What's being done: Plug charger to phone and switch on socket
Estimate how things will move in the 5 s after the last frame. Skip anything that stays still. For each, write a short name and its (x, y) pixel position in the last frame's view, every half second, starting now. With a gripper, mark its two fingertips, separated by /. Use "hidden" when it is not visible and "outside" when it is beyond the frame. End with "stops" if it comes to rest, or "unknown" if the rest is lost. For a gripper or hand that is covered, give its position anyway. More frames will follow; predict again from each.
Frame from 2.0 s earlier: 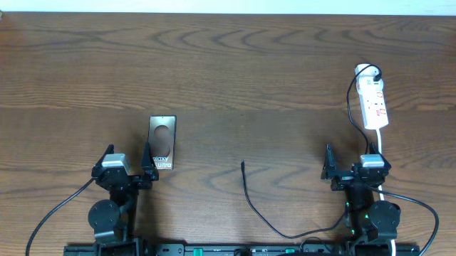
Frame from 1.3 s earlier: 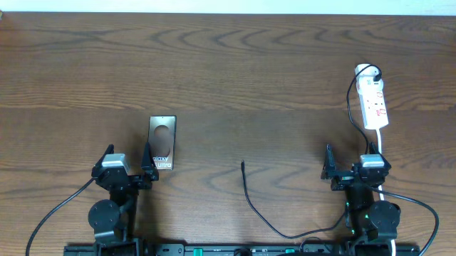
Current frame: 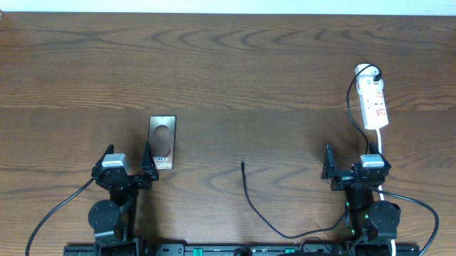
robot's left gripper: (115, 146)/(148, 145) (115, 146)/(148, 145) (115, 146)/(148, 145) (115, 146)/(148, 145) (114, 146)/(149, 144) (96, 112)/(137, 108) (88, 64)/(130, 54) (112, 103)/(143, 94) (135, 122)/(169, 117) (142, 137)/(174, 135) (143, 144)/(175, 143)

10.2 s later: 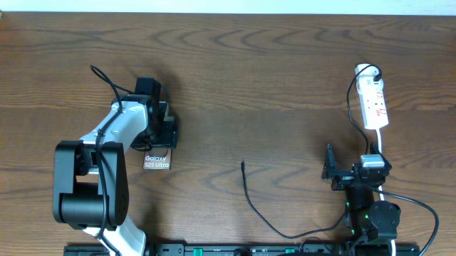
Galaxy smartphone: (159, 143) (159, 143) (167, 136) (187, 115) (211, 77) (217, 58) (218, 56) (219, 58) (217, 57) (211, 54) (206, 50)
robot's left gripper: (149, 144)/(173, 144) (149, 144)/(173, 144) (148, 139)/(172, 140) (180, 118)/(200, 110) (213, 83)/(216, 59) (220, 67)/(216, 37) (221, 68)/(217, 37) (221, 71)/(218, 40) (221, 71)/(218, 40) (216, 69)/(212, 38) (210, 63)/(205, 32)

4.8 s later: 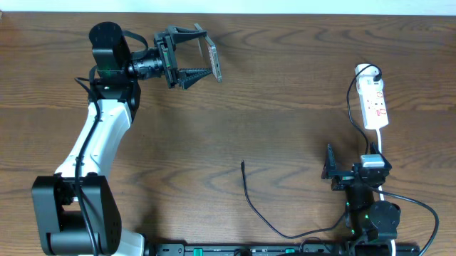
Galaxy smartphone: (208, 53) (203, 46) (192, 40) (190, 36) (191, 38) (195, 49) (197, 74) (197, 87) (197, 105) stops
robot's left gripper: (211, 66)/(206, 35) (207, 59)/(199, 28) (197, 53)/(188, 22) (195, 49)/(184, 19) (195, 49)/(185, 20) (199, 60)/(193, 32) (198, 86)/(198, 60) (197, 98)/(199, 72) (196, 115)/(199, 91) stops
robot's right gripper: (329, 146)/(369, 144) (329, 146)/(369, 144) (329, 146)/(369, 144) (329, 146)/(369, 144) (329, 146)/(369, 144) (329, 146)/(369, 144) (329, 146)/(369, 144) (329, 146)/(369, 144) (326, 146)/(365, 144) (297, 150)/(322, 144) (273, 109)/(282, 106)

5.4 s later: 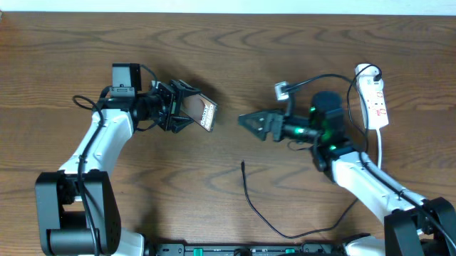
Galaxy smartphone: (197, 107) (211, 109) (226, 112) (238, 114) (239, 114) (246, 114) (257, 103) (253, 88) (240, 80) (230, 74) (228, 77)
robot's left gripper: (195, 116)/(200, 92) (210, 117)/(216, 93) (225, 120)/(232, 96) (234, 123)/(242, 99) (233, 123)/(241, 99) (233, 124)/(242, 98) (230, 109)/(237, 81) (214, 86)/(217, 61) (211, 74)/(214, 50) (211, 66)/(214, 42) (221, 66)/(224, 48)
robot's right gripper: (238, 119)/(250, 117) (226, 119)/(245, 116) (227, 118)/(245, 115) (231, 118)/(243, 117) (239, 119)/(239, 119) (241, 120)/(242, 120) (264, 111)/(264, 111) (262, 91)/(262, 91) (241, 87)/(241, 87) (234, 82)/(234, 83) (228, 86)/(228, 86)

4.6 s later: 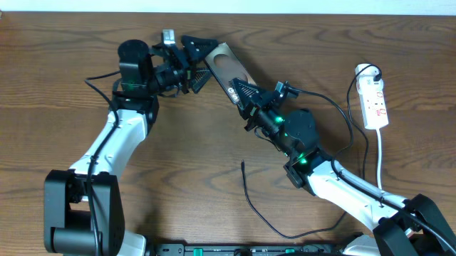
Galaxy smartphone: (231, 74) (227, 78) (214, 78) (184, 77) (154, 76) (127, 78) (118, 80) stops
robot's left gripper: (215, 67)/(218, 43) (222, 66)/(225, 48) (226, 58)/(226, 57) (225, 57)/(225, 56) (173, 49)/(173, 48) (124, 58)/(123, 57) (116, 59)/(116, 58) stops
robot's right gripper: (233, 82)/(233, 83) (227, 87)/(227, 87) (227, 87)/(226, 87) (230, 78)/(224, 93) (248, 64)/(242, 79) (221, 125)/(239, 137) (229, 169)/(260, 175) (231, 171)/(256, 174) (228, 167)/(246, 168) (238, 169)/(238, 169) (233, 170)/(245, 171)

